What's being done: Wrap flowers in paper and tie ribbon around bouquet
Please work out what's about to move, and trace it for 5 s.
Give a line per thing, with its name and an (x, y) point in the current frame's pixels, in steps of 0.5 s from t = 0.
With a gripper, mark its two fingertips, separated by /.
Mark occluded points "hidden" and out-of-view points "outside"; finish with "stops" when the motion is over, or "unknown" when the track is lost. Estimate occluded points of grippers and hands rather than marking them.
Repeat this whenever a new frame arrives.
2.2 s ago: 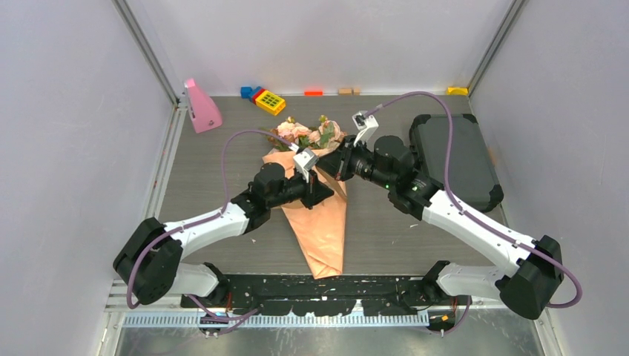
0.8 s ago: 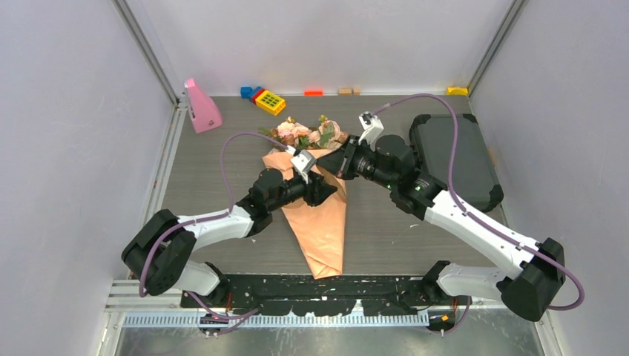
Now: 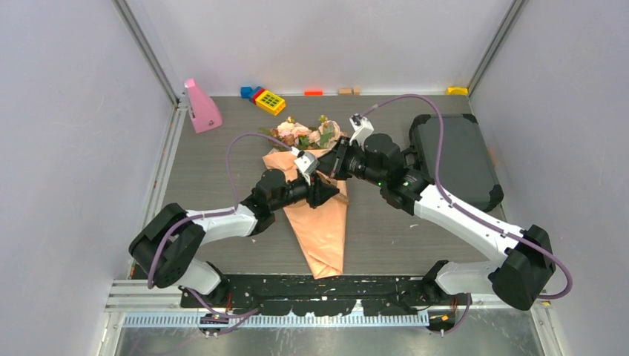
robot's left gripper: (337, 186)/(339, 189) (334, 188)/(334, 189) (335, 189)/(335, 190) (334, 194)/(334, 195) (331, 197)/(331, 197) (329, 194)/(330, 194) (327, 195)/(327, 195) (330, 205)/(330, 205) (330, 206)/(330, 207) (329, 202)/(329, 203) (327, 196)/(328, 197)
robot's right gripper: (312, 164)/(312, 164) (318, 159)/(332, 160) (345, 182)/(362, 167) (333, 192)/(330, 171) (324, 198)/(321, 191) (326, 190)/(326, 190) (340, 169)/(341, 167) (338, 202)/(332, 183) (334, 210)/(325, 194) (329, 201)/(329, 201) (331, 189)/(331, 189)

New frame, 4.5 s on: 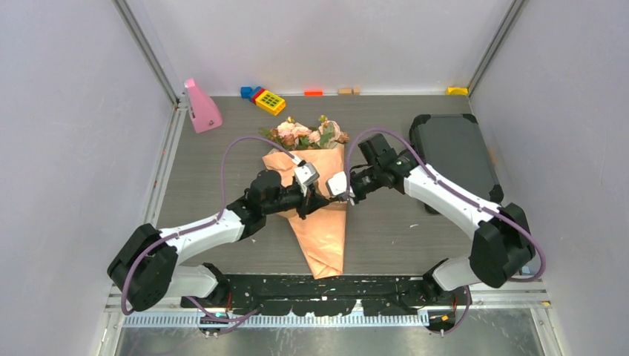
robot's left gripper: (329, 201)/(329, 202) (326, 196)/(327, 198) (319, 197)/(319, 197) (313, 188)/(313, 188) (314, 189)/(314, 189) (316, 190)/(316, 190) stops
robot's right gripper: (330, 200)/(330, 200) (331, 186)/(331, 186) (335, 176)/(335, 176) (331, 186)/(331, 186) (319, 206)/(319, 206) (310, 212)/(315, 207) (312, 207)/(326, 196) (340, 219)/(357, 212) (340, 212)/(341, 211) (322, 216)/(322, 216) (325, 212)/(331, 209)

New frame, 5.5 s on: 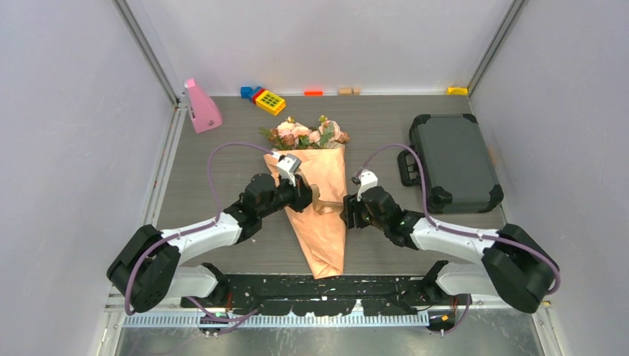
tan ribbon: (322, 204) (322, 204) (317, 203) (313, 206) (313, 207) (312, 211) (310, 213) (313, 210) (318, 208) (315, 211) (313, 212)
robot's left gripper: (318, 193)/(319, 193) (318, 193)/(318, 193) (319, 193)/(319, 193) (312, 210)/(312, 210) (310, 214)/(310, 215) (309, 214)/(309, 214) (307, 215)/(308, 215) (306, 213)/(306, 213) (292, 210)/(306, 212) (274, 203)/(299, 199) (289, 200)/(310, 198)
robot's right gripper: (341, 215)/(355, 210) (338, 215)/(340, 214) (323, 209)/(323, 209) (322, 205)/(322, 205) (322, 208)/(335, 208) (312, 185)/(332, 183) (305, 198)/(314, 197) (315, 186)/(315, 186) (337, 174)/(337, 174) stops

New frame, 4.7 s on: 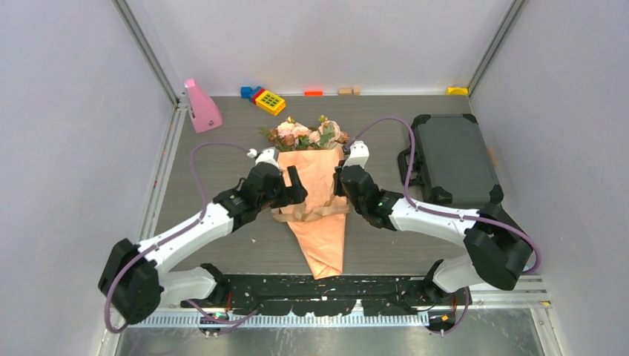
flower bouquet in peach paper: (312, 189) (312, 189) (310, 188) (309, 187) (307, 186) (296, 191) (291, 193) (291, 193) (293, 193) (305, 193) (322, 189)
tan ribbon: (313, 212) (313, 212) (315, 207) (318, 198) (322, 189) (314, 201) (306, 206) (300, 205) (299, 204) (302, 201) (318, 195)
robot's left gripper: (282, 196)/(306, 192) (291, 204)/(310, 202) (294, 201)/(294, 201) (256, 194)/(256, 193) (221, 208)/(221, 208) (211, 219)/(212, 219) (206, 217)/(225, 195) (211, 218)/(232, 197) (199, 228)/(221, 205) (197, 207)/(219, 185) (193, 179)/(217, 159)
robot's right gripper: (335, 175)/(335, 175) (336, 176)/(336, 176) (352, 165)/(352, 165) (407, 149)/(407, 149) (449, 159)/(449, 159) (471, 169)/(471, 169) (354, 180)/(374, 165) (322, 227)/(329, 205) (314, 212)/(315, 208) (346, 183)/(346, 183) (359, 183)/(359, 183)

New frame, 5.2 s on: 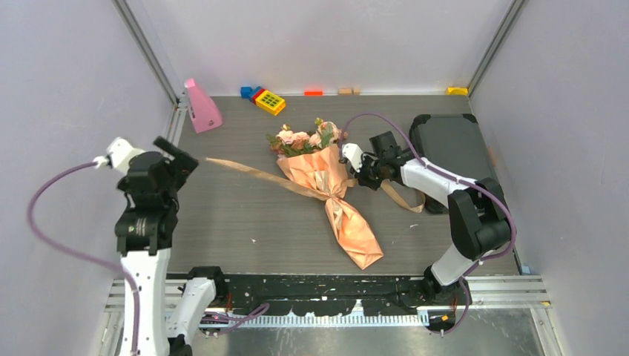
flower bouquet in peach paper: (327, 188) (327, 188) (327, 188) (327, 188) (328, 185) (326, 182) (323, 182) (319, 182) (318, 182) (315, 183) (309, 185)
robot's left gripper: (162, 179)/(185, 153) (166, 176)/(191, 153) (293, 207)/(313, 215) (309, 205)/(322, 213) (315, 213)/(316, 213) (303, 203)/(303, 203) (281, 202)/(281, 202) (276, 205)/(276, 205) (293, 193)/(294, 193) (308, 178)/(308, 178) (295, 185)/(295, 185)
robot's right gripper: (360, 183)/(360, 183) (360, 185)/(360, 185) (359, 186)/(359, 186) (357, 188)/(357, 188) (363, 183)/(363, 183) (370, 182)/(370, 182) (374, 187)/(374, 187) (369, 185)/(369, 185) (356, 190)/(356, 190) (346, 205)/(352, 206) (337, 210)/(362, 208)

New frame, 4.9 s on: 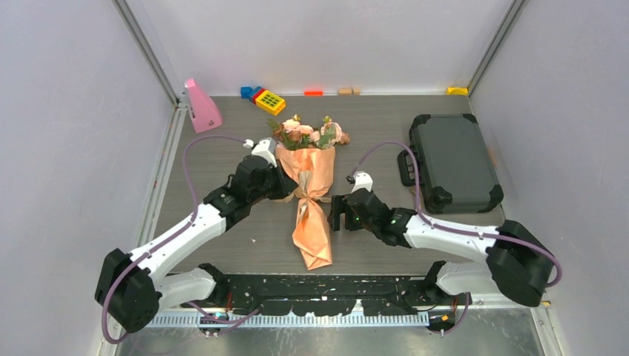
tan ribbon: (314, 199) (334, 203) (338, 205) (338, 207) (317, 185) (302, 173) (298, 179) (294, 185) (292, 191) (289, 197) (287, 199)
robot's left gripper: (296, 184)/(296, 184) (299, 186)/(300, 186) (299, 190)/(299, 190) (304, 195)/(304, 195) (309, 192)/(309, 192) (311, 205)/(311, 205) (307, 207)/(307, 207) (308, 204)/(308, 205) (311, 206)/(311, 206) (320, 198)/(321, 198) (317, 199)/(318, 200)
robot's right gripper: (330, 218)/(352, 214) (396, 193)/(420, 206) (408, 203)/(424, 214) (413, 205)/(413, 205) (354, 142)/(354, 142) (266, 158)/(266, 158) (245, 161)/(245, 161) (250, 167)/(266, 164) (304, 157)/(320, 159) (310, 180)/(322, 186) (307, 184)/(314, 189)

